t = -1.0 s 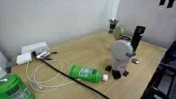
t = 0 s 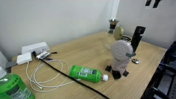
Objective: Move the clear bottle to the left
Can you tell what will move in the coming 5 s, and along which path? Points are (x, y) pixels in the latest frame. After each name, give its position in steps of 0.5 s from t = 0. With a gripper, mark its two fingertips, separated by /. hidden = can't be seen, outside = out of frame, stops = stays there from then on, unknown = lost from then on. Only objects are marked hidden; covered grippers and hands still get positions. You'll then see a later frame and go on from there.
clear glass carafe with black collar: (111, 35) (111, 35) (111, 35) (111, 35) (111, 35) (111, 34) (111, 34) (111, 34) (109, 31) (107, 26) (104, 24)
gripper: (154, 8)/(147, 6) (127, 10)/(120, 10) (121, 15)/(114, 16) (122, 20)/(115, 20) (122, 23)/(115, 23) (121, 25)/(116, 24) (118, 26)/(116, 25) (117, 25)/(116, 25) (115, 25)/(114, 24) (114, 16)/(113, 15) (111, 11)/(110, 10)

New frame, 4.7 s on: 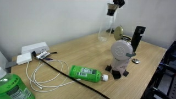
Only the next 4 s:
clear glass carafe with black collar: (107, 23) (101, 24) (100, 32) (98, 40) (98, 44) (98, 48) stops
gripper: (114, 13)/(113, 12) (107, 12)/(106, 11) (103, 20)/(103, 19) (101, 26)/(101, 26) (100, 31)/(100, 31) (100, 32)/(100, 32) (100, 31)/(100, 30) (101, 26)/(101, 23) (103, 21)/(102, 18)

